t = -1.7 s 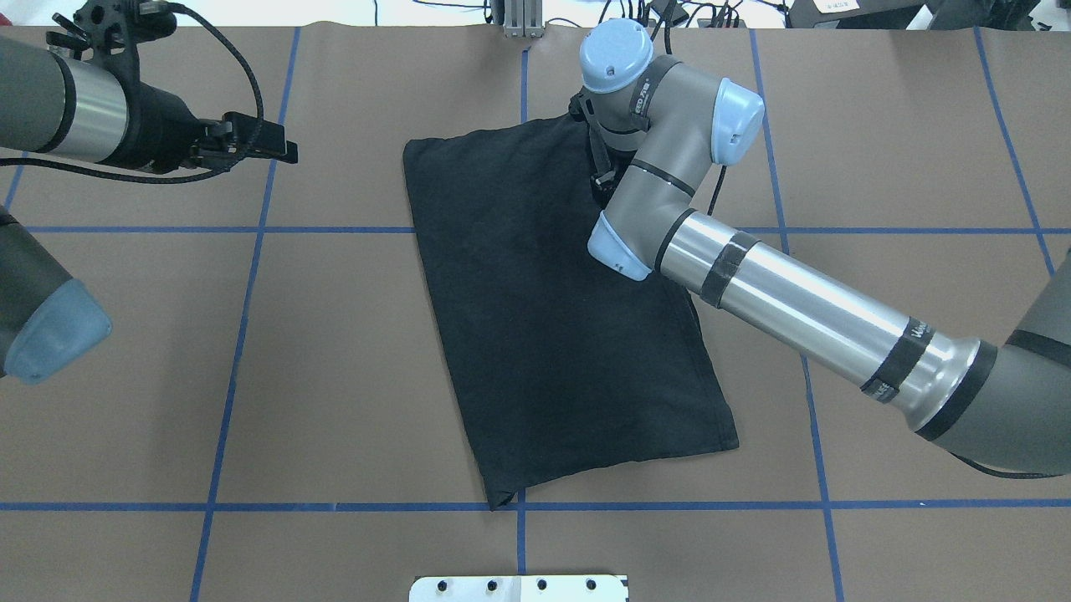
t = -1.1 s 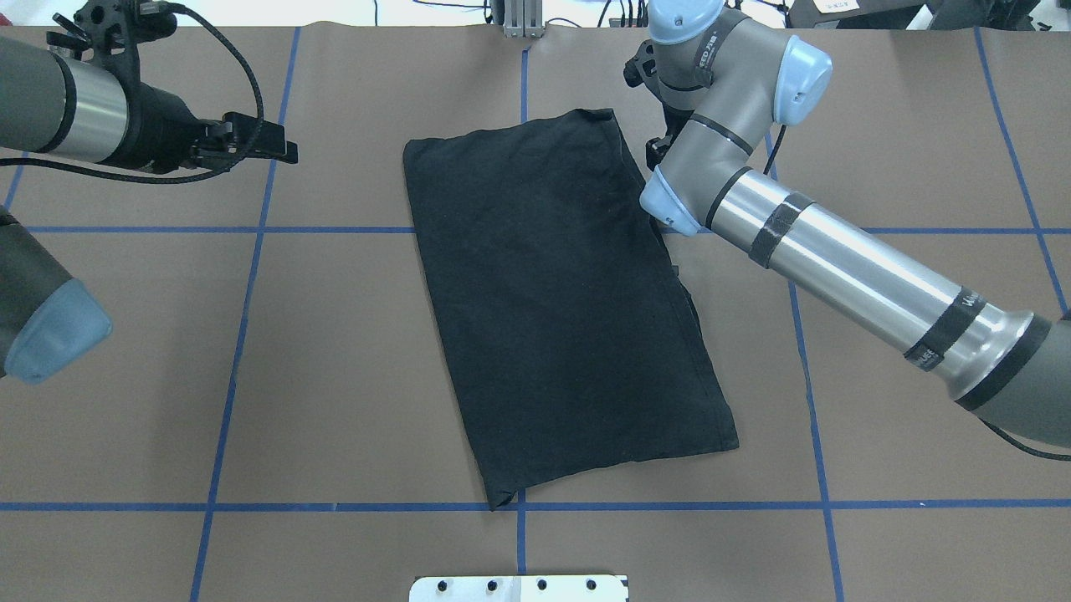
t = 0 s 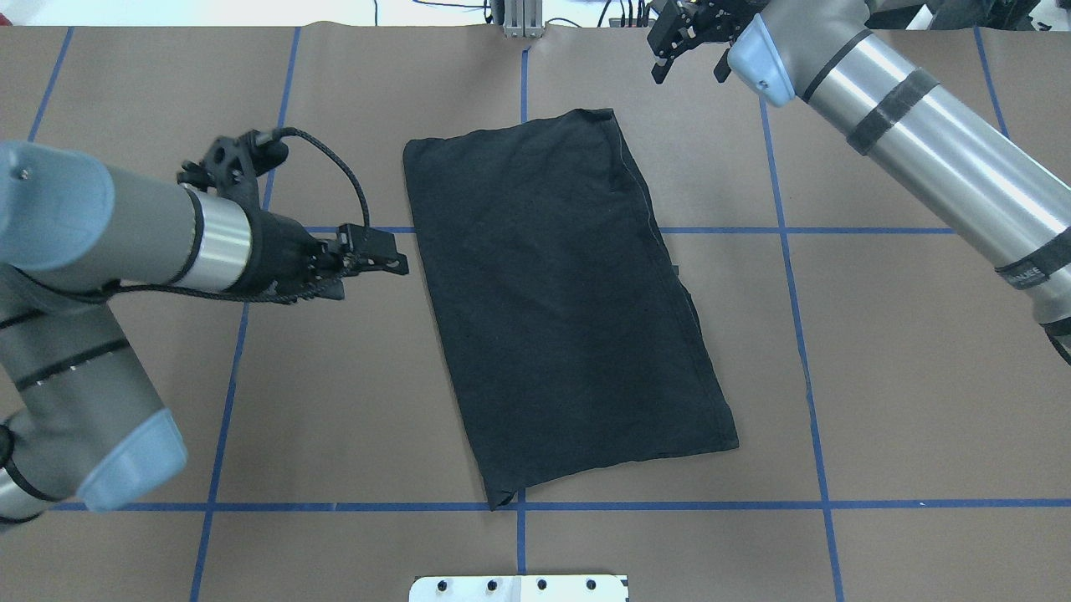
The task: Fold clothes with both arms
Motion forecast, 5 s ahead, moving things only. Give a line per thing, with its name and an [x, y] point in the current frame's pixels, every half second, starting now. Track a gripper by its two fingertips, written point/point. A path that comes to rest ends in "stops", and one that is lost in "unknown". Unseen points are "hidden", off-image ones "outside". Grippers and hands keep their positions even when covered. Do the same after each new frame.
black garment: [561, 304] [561, 304] [561, 304] [561, 304] [561, 304] [559, 305] [549, 310] [540, 315] [533, 319] stops
robot's left gripper: [346, 292]/[405, 270] [445, 400]/[501, 372] [468, 443]/[525, 416] [473, 468]/[526, 444] [483, 471]/[525, 452] [505, 464]/[505, 464] [455, 462]/[456, 461] [437, 462]/[438, 461] [434, 464]/[434, 464] [437, 471]/[438, 471] [437, 472]/[438, 472]
robot's right gripper: [658, 82]/[714, 81] [677, 95]/[733, 100] [672, 109]/[730, 115] [670, 116]/[729, 122] [670, 118]/[729, 123] [668, 130]/[727, 136] [630, 179]/[689, 188] [593, 264]/[650, 282] [608, 351]/[666, 367] [609, 400]/[670, 414] [600, 438]/[661, 453]

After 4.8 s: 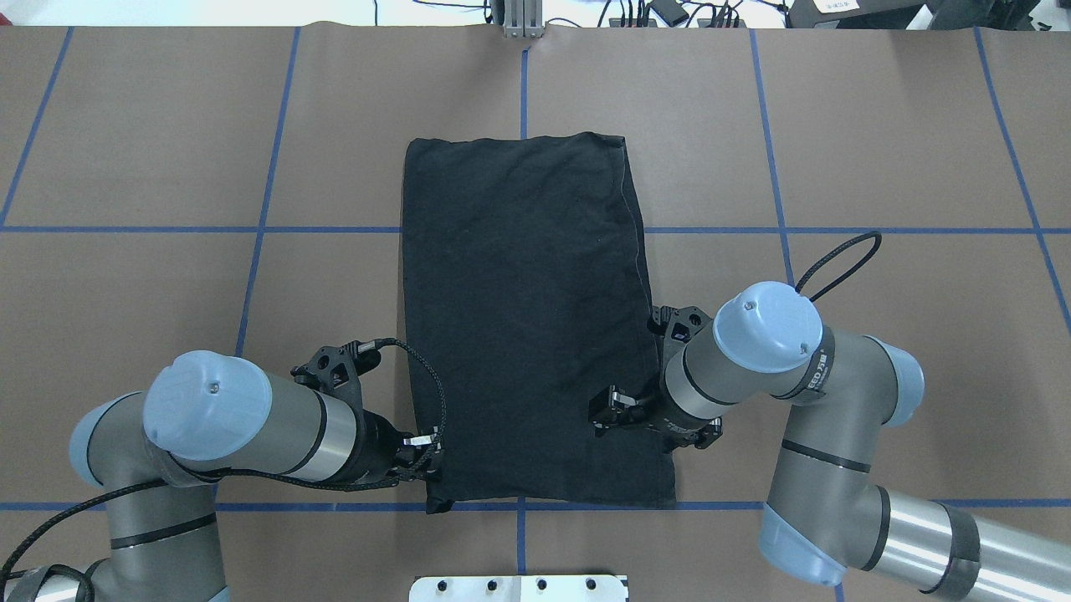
robot's right gripper: [600, 431]/[661, 445] [605, 440]/[666, 455] [610, 453]/[672, 467] [611, 458]/[673, 472] [615, 462]/[673, 475] [619, 466]/[665, 476] [636, 472]/[645, 474] [629, 471]/[669, 480] [625, 480]/[674, 490] [631, 485]/[663, 492] [641, 485]/[643, 485]

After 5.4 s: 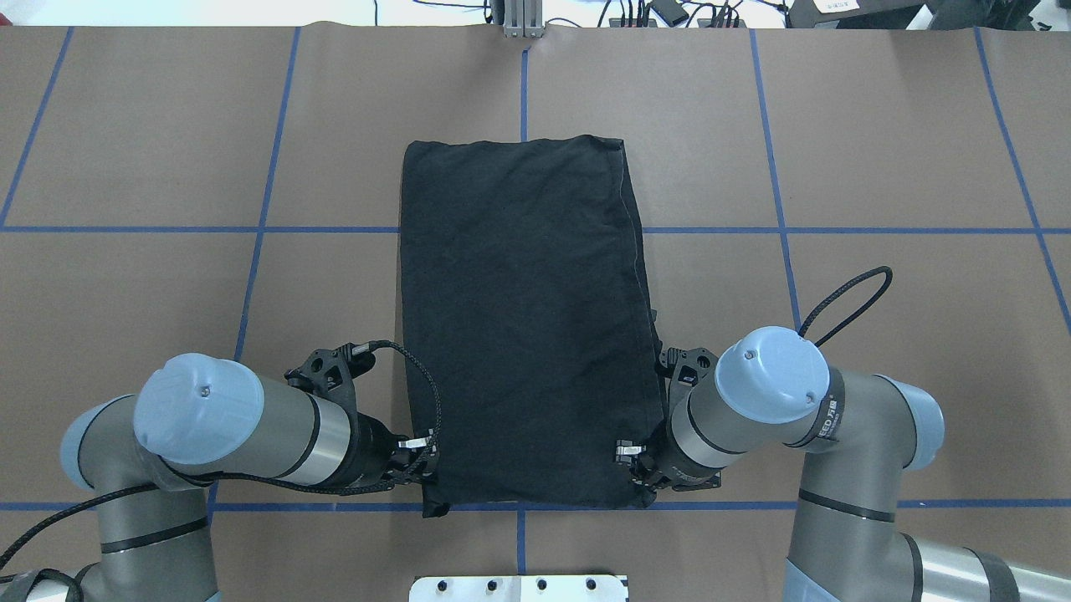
black garment: [529, 324] [527, 339] [526, 354] [529, 327] [530, 292] [524, 273] [511, 247] [514, 237] stops
robot's left gripper: [432, 475]/[433, 475] [408, 488]/[409, 488] [410, 513]/[411, 513] [408, 434]/[409, 434] [420, 291]/[421, 290] [414, 224]/[415, 223] [397, 185]/[397, 184] [414, 164]/[415, 163] [426, 150]/[426, 149] [423, 149]/[437, 140] [396, 133]/[442, 98]
robot's right gripper: [639, 487]/[641, 488] [654, 523]/[656, 524] [661, 526]/[664, 526] [653, 410]/[656, 411] [638, 283]/[640, 284] [628, 205]/[630, 206] [621, 180]/[623, 181] [629, 181]/[631, 182] [636, 190]/[638, 190] [636, 183]/[644, 187] [605, 157]/[656, 179]

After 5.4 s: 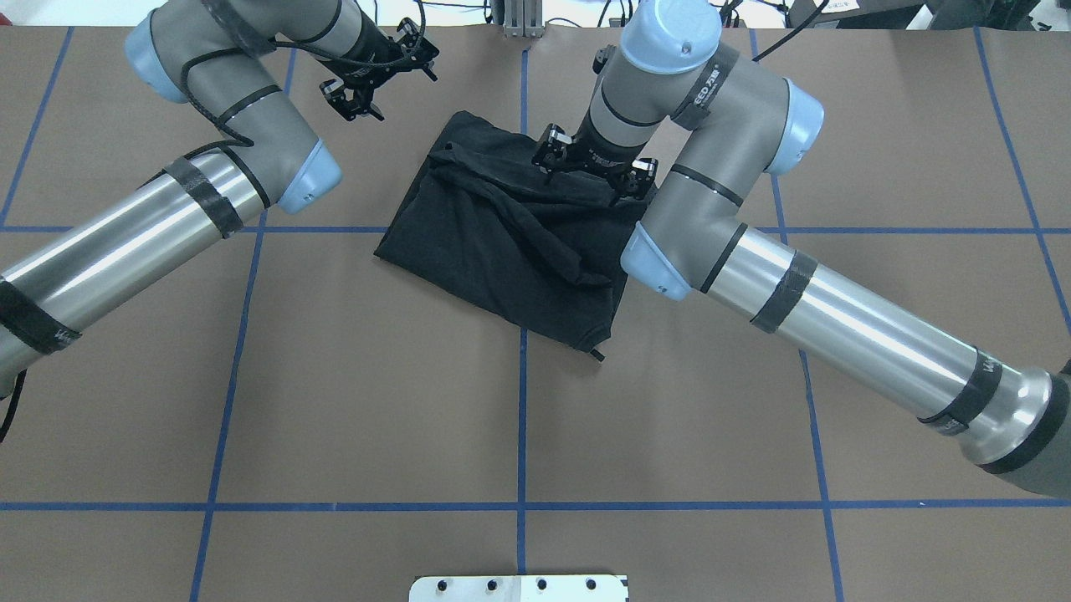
robot's left gripper: [382, 116]/[431, 80] [365, 119]/[414, 84] [355, 125]/[405, 90] [351, 127]/[401, 93] [346, 131]/[396, 97] stops
robot's right gripper: [549, 183]/[608, 202] [535, 223]/[593, 232] [546, 237]/[597, 241] [556, 245]/[597, 248] [561, 249]/[585, 251] [566, 260]/[566, 260] [562, 246]/[562, 246] [570, 213]/[570, 213] [606, 178]/[606, 178] [601, 181]/[601, 181] [547, 211]/[586, 215]

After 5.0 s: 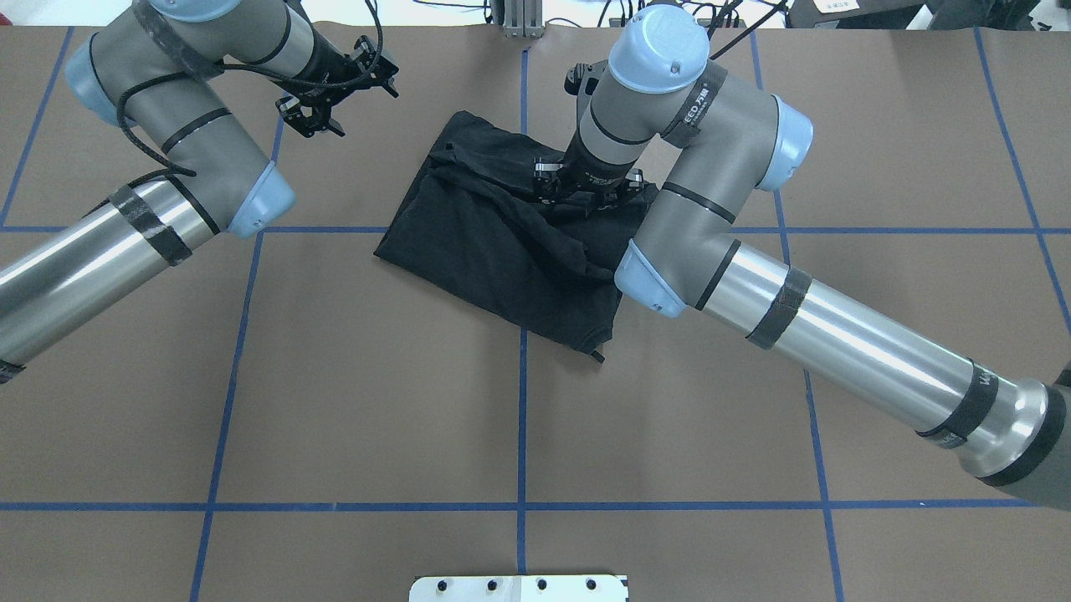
black garment: [517, 229] [517, 229] [517, 229] [517, 229] [517, 229] [517, 229] [518, 229] [525, 226] [539, 220] [547, 216] [550, 216]
robot's left gripper: [343, 131]/[393, 96] [327, 143]/[375, 109] stops
robot's right gripper: [550, 210]/[585, 213] [548, 240]/[592, 242] [558, 250]/[592, 251] [568, 257]/[582, 257] [565, 254]/[594, 255] [566, 256]/[593, 257] [577, 253]/[577, 253] [600, 208]/[600, 208] [645, 176]/[645, 176] [656, 180]/[656, 180] [647, 150]/[673, 152]

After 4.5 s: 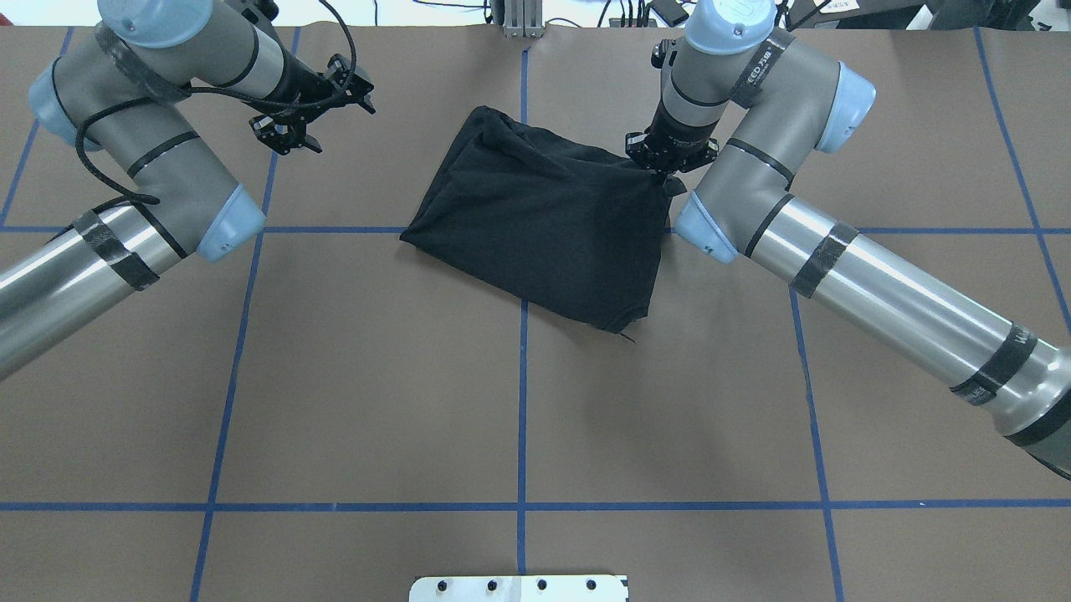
robot's left gripper: [321, 146]/[370, 111] [320, 145]/[369, 110] [236, 151]/[289, 125] [89, 146]/[150, 144] outside/[45, 131] outside outside outside outside outside outside
robot's right gripper: [657, 179]/[657, 179] [645, 146]/[675, 149] [704, 72]/[766, 80] [878, 82]/[940, 68] [999, 121]/[1058, 101] [1051, 171]/outside outside outside outside stops

